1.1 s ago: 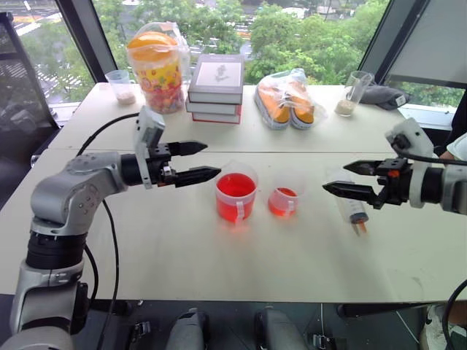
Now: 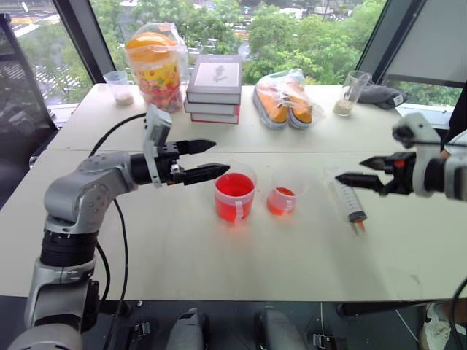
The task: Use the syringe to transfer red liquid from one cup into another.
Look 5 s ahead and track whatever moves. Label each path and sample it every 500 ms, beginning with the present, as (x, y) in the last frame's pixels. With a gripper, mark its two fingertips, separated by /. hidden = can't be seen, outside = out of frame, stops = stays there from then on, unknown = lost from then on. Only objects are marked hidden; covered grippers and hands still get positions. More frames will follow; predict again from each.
large clear plastic syringe: (347, 197) (349, 197) (351, 198) (323, 170) (272, 122) (250, 136) (246, 152) (243, 161) (243, 160) (244, 156) (244, 154)
left gripper: (231, 167)/(217, 144) (234, 169)/(220, 146) (234, 170)/(219, 146) (230, 165)/(215, 141) (222, 156)/(209, 131) (233, 149)/(222, 125) (250, 148)/(242, 127) (259, 139)/(254, 129) (255, 129)/(253, 126) (255, 120)/(252, 117) (252, 118)/(249, 111)
right gripper: (334, 177)/(358, 163) (338, 173)/(360, 163) (334, 191)/(350, 180) (305, 166)/(321, 157) (256, 119)/(276, 114) (236, 133)/(256, 127) (231, 150)/(251, 141) (228, 160)/(248, 149) stops

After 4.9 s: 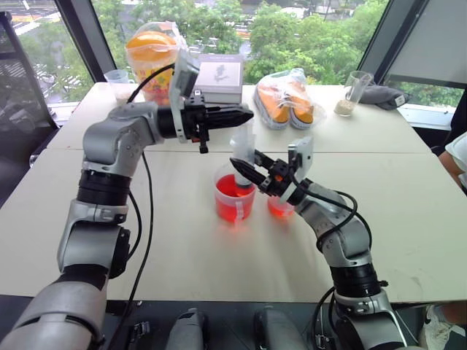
large clear plastic syringe: (244, 155) (244, 150) (278, 138) (311, 125) (304, 137) (298, 143) (298, 145) (296, 146) (301, 141) (320, 144) (349, 165)
left gripper: (254, 114)/(252, 112) (244, 133)/(237, 110) (246, 129)/(239, 108) (248, 126)/(240, 106) (300, 123)/(291, 101) (319, 109)/(314, 101) (317, 110)/(313, 106) (312, 115)/(310, 111) (287, 114)/(280, 104) (243, 125)/(232, 109) (233, 151)/(221, 135)
right gripper: (229, 158)/(249, 147) (229, 155)/(249, 144) (261, 143)/(282, 133) (293, 130)/(316, 122) (287, 141)/(309, 133) (281, 146)/(304, 138) (280, 146)/(303, 137) (278, 145)/(302, 135) (284, 140)/(309, 131) (302, 142)/(325, 133) (331, 161)/(349, 152)

